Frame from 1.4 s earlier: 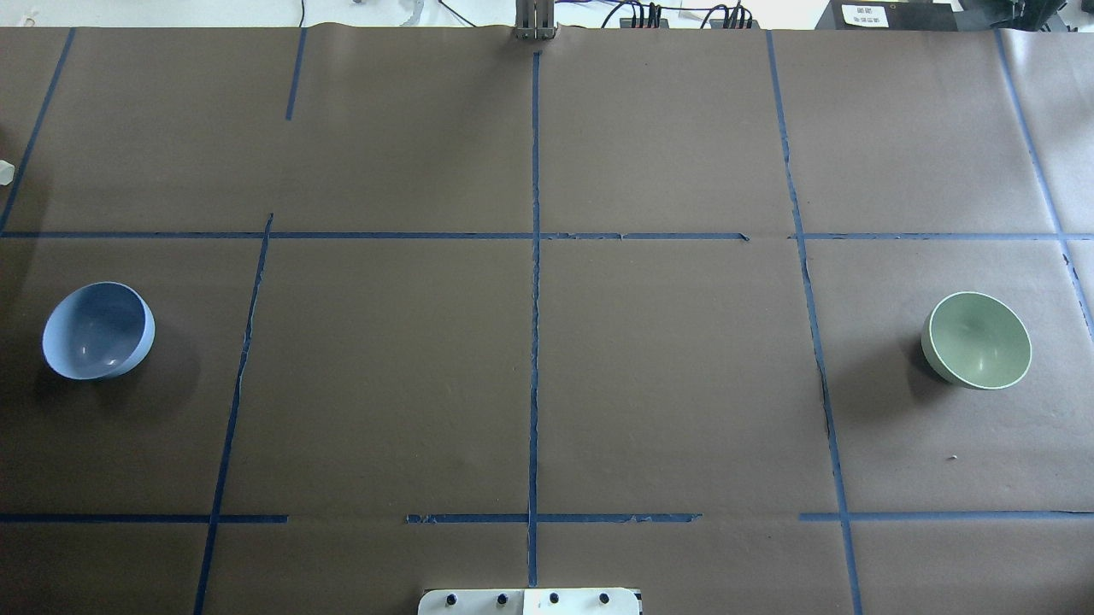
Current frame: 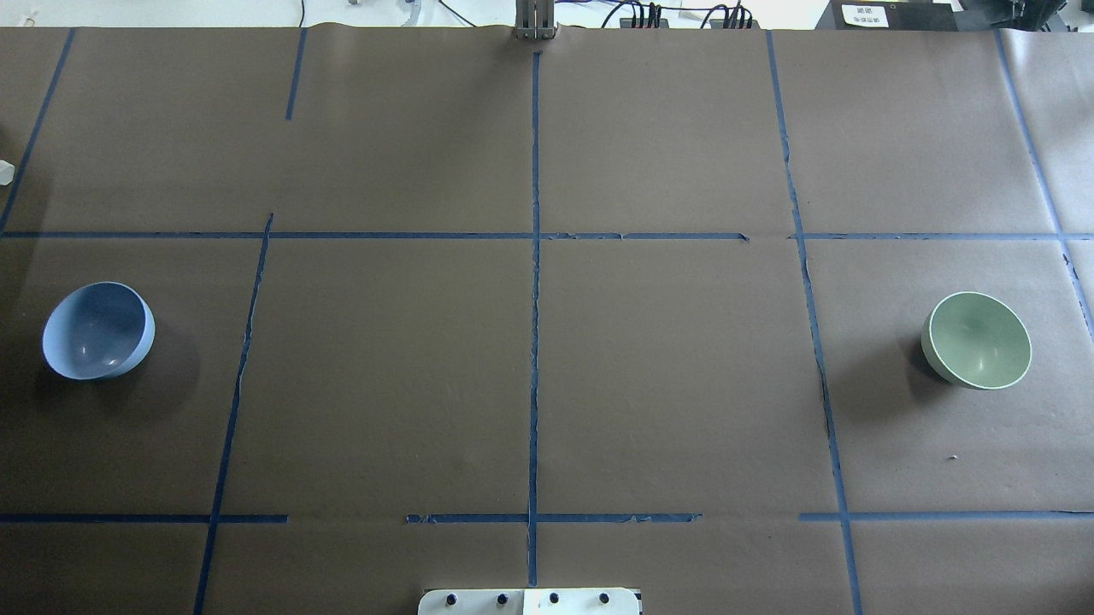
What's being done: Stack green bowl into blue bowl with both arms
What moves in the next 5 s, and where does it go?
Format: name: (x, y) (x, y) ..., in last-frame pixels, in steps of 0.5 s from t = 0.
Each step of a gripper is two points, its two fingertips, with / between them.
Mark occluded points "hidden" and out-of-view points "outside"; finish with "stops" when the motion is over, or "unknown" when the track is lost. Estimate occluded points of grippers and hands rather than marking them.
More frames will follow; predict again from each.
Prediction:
blue bowl: (99, 330) (99, 330) (99, 330) (99, 330) (99, 330) (185, 292) (359, 281) (517, 330) (541, 352) stops
robot's left gripper: outside outside outside (1, 337)/(58, 330) (45, 342)/(91, 337) (161, 298)/(164, 297) (389, 313)/(392, 312) (485, 347)/(488, 347) (496, 373)/(499, 372) (477, 361)/(509, 354) (413, 319)/(480, 300)

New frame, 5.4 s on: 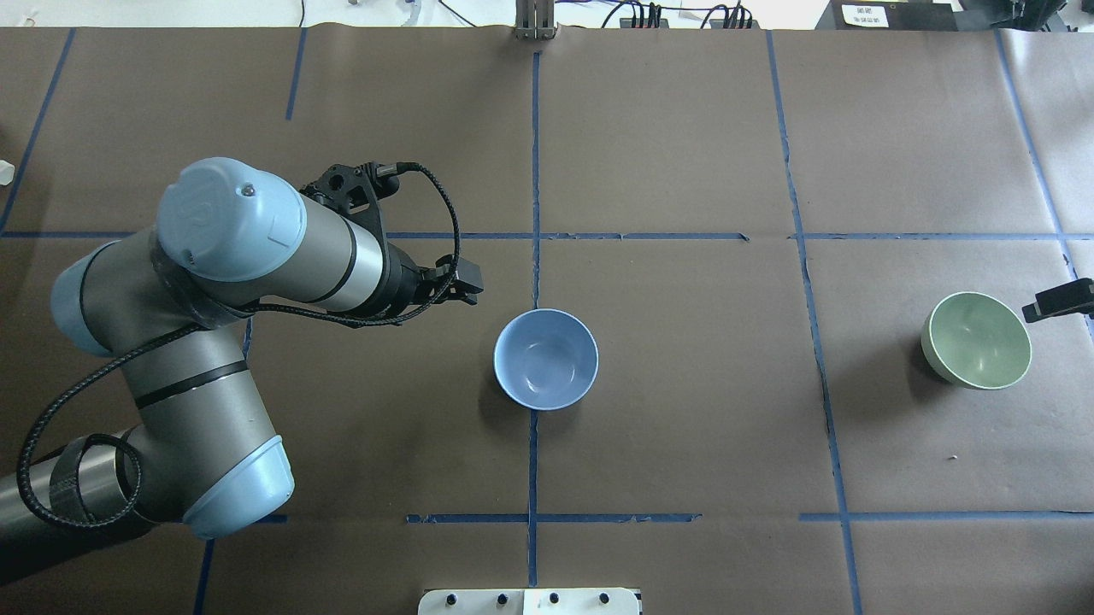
green bowl: (976, 340) (974, 338) (960, 328) (869, 321) (665, 322) (548, 326) (546, 335) (544, 343) (549, 351) (558, 358) (559, 359)
robot's left gripper: (403, 317)/(471, 297) (404, 317)/(472, 296) (406, 316)/(474, 295) (394, 306)/(464, 284) (316, 308)/(386, 284) (293, 307)/(363, 282) (293, 307)/(363, 281) (294, 307)/(364, 281) (294, 307)/(364, 281) (270, 316)/(340, 294) (125, 323)/(202, 322)
robot's right gripper: (1041, 318)/outside (1019, 337)/(1074, 333) (1011, 327)/(1020, 327) (912, 319)/(915, 319) (672, 322)/(676, 323) (585, 354)/(589, 355) (585, 364)/(588, 366) (592, 361)/(595, 363) (585, 358)/(608, 367) (582, 344)/(646, 367) (758, 296)/(825, 318)

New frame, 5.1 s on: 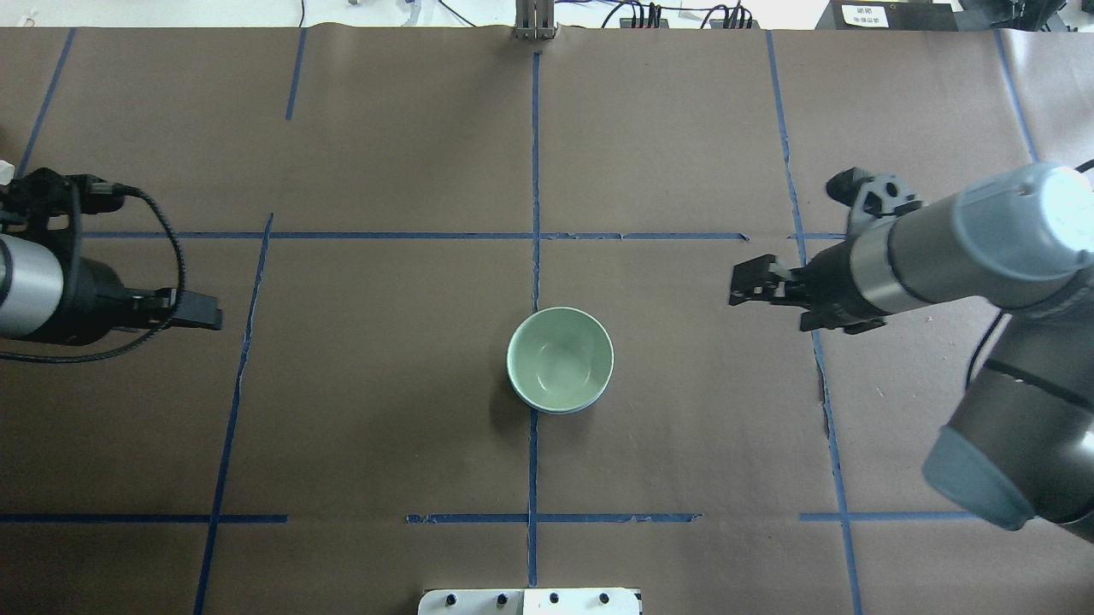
robot's left gripper: (62, 317)/(139, 323) outside outside outside outside outside outside outside outside stops
robot's right gripper: (833, 290)/(903, 304) outside outside outside outside outside outside outside stops

